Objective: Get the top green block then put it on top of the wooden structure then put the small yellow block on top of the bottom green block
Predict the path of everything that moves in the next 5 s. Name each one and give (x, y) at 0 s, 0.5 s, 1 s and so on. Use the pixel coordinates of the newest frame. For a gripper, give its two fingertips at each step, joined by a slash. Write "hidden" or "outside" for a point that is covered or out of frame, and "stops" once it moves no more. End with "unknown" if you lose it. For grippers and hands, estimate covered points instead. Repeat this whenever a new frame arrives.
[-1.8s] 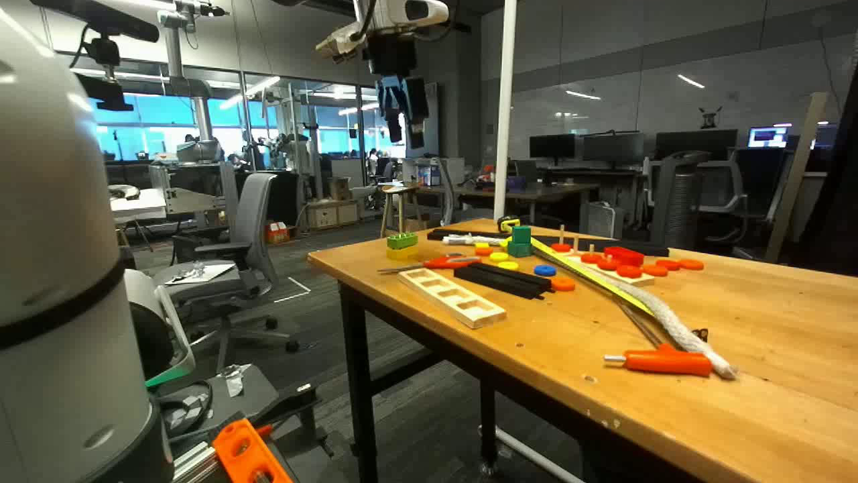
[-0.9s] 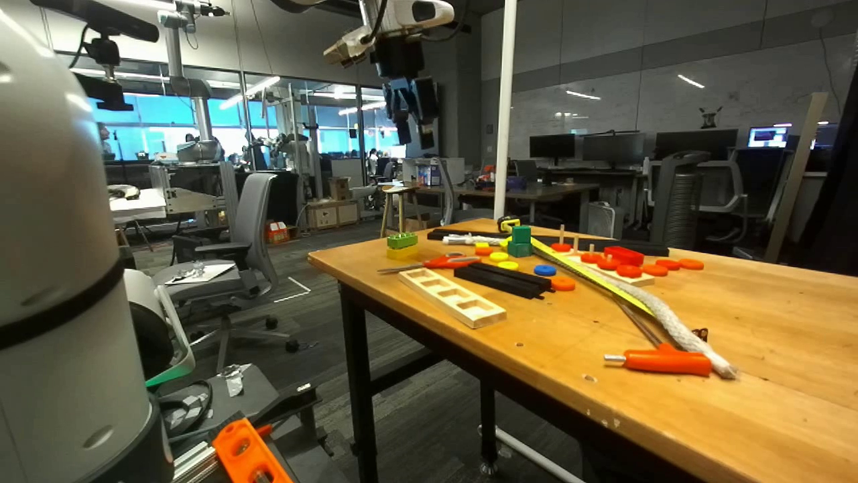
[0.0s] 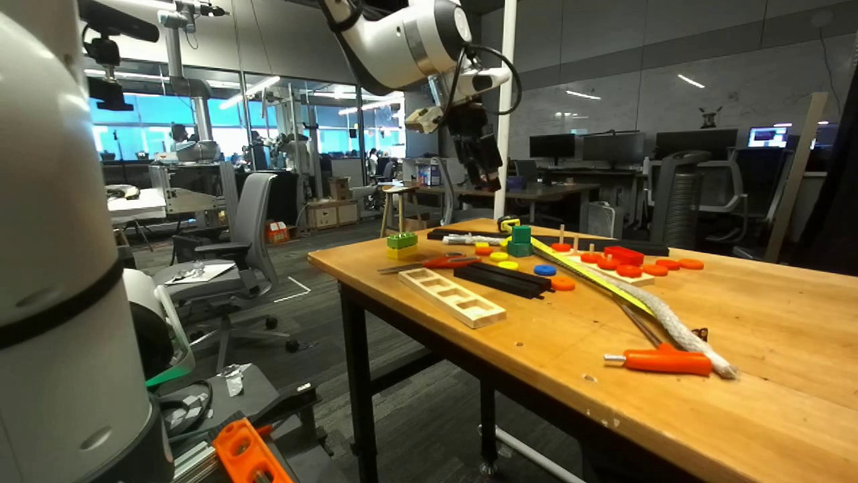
green block: (521, 235) (521, 235) (521, 235) (521, 235) (521, 235) (521, 235) (521, 234) (543, 201) (547, 176) (507, 186) (466, 221)
gripper: (495, 189)/(477, 183) (516, 207)/(499, 199) (526, 225)/(511, 216) (520, 232)/(508, 222) (524, 233)/(512, 224) (531, 241)/(521, 233) (530, 239)/(526, 236) (550, 206)/(545, 204) (562, 177)/(557, 178) (516, 194)/(512, 194) (462, 228)/(456, 226)

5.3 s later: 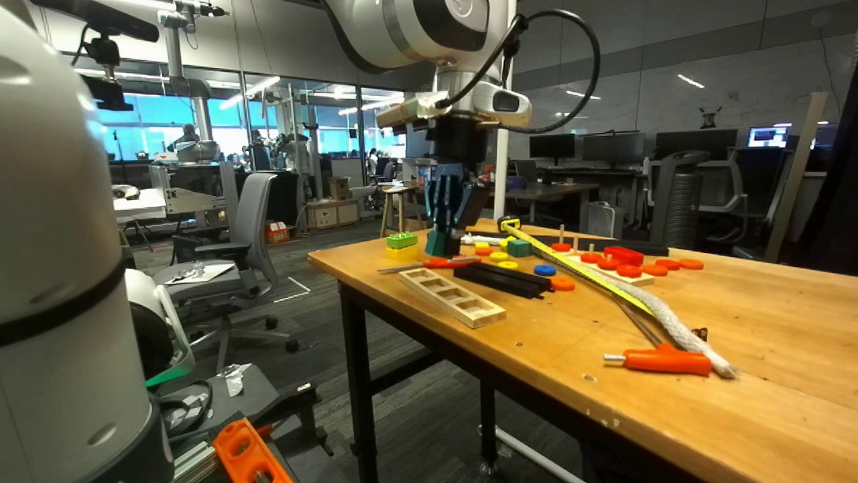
green block: (438, 244) (456, 263) (464, 278) (468, 289) (472, 296) stops
gripper: (452, 254)/(443, 251) (470, 272)/(458, 268) (478, 288)/(465, 283) (482, 298)/(469, 292) (486, 307)/(472, 301) (489, 307)/(475, 301) (492, 306)/(478, 299) (500, 307)/(469, 291) (509, 291)/(465, 271) (493, 217)/(454, 211) (487, 201)/(449, 198)

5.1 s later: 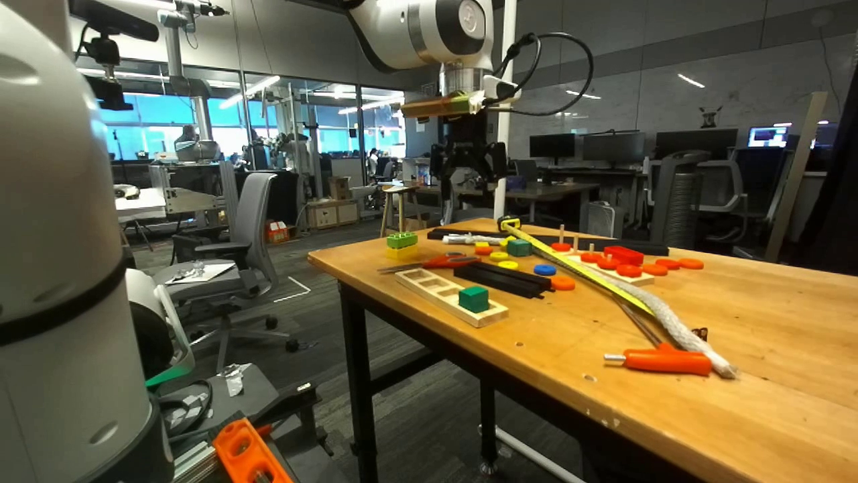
small yellow block: (481, 246) (481, 246) (481, 246) (481, 246) (481, 246) (481, 246) (481, 245) (479, 243) (482, 237) (486, 229) (490, 223)
gripper: (487, 204)/(448, 200) (490, 232)/(451, 226) (494, 237)/(454, 230) (490, 241)/(452, 234) (489, 246)/(451, 241) (493, 248)/(455, 243) (494, 248)/(458, 244) (487, 248)/(471, 246) (485, 247)/(472, 246) (487, 240)/(473, 239) (500, 224)/(487, 223)

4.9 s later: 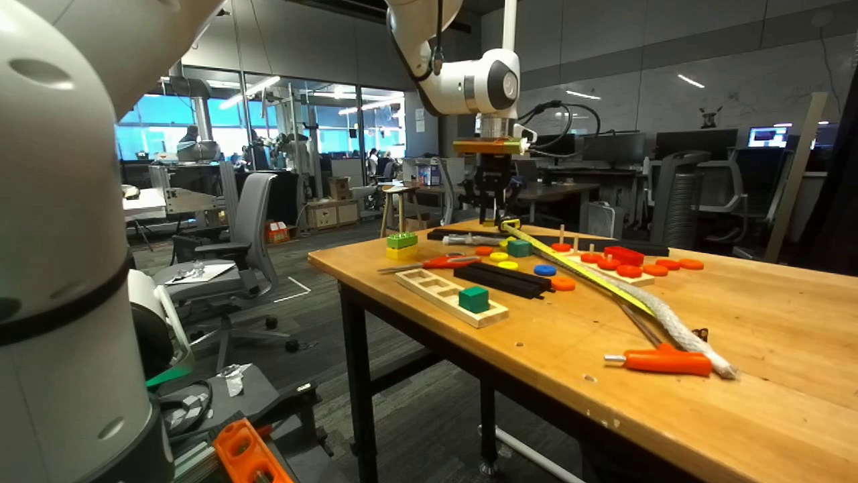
small yellow block: (489, 223) (498, 224) (506, 226) (509, 228) (510, 233) (511, 237) stops
gripper: (497, 225)/(485, 224) (512, 222)/(500, 221) (518, 228)/(508, 226) (520, 229)/(511, 227) (518, 235)/(510, 233) (518, 239)/(510, 237) (523, 240)/(514, 237) (534, 241)/(514, 235) (530, 216)/(508, 211) (511, 147)/(490, 150) (487, 91)/(468, 101)

